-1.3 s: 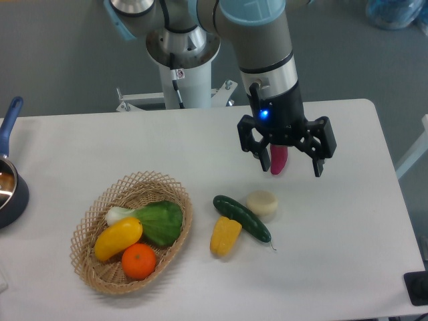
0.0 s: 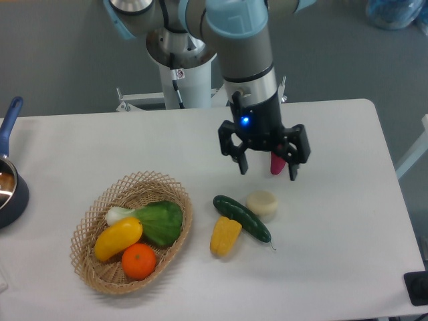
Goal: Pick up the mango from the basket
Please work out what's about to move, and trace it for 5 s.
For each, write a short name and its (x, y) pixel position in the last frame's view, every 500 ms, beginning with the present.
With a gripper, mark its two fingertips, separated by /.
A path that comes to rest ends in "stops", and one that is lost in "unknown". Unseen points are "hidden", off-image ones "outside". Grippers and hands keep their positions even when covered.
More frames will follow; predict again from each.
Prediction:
gripper: (304, 173)/(258, 169) (251, 182)/(209, 177) (214, 191)/(172, 188) (179, 205)/(141, 195) (158, 221)/(126, 202) (163, 228)/(134, 208) (159, 240)/(133, 218) (156, 243)/(131, 220) (153, 244)/(131, 223) (149, 240)/(134, 226) (145, 235)/(135, 226)

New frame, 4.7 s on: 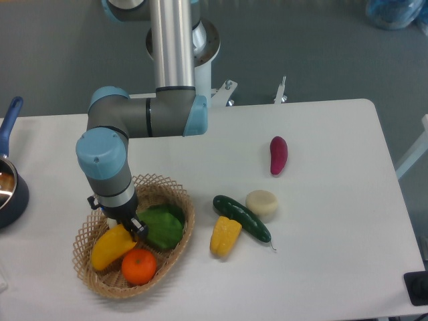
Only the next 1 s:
yellow mango: (114, 246) (112, 241) (140, 238)
gripper: (147, 238)/(135, 226) (143, 233)/(133, 223) (166, 229)/(153, 220)

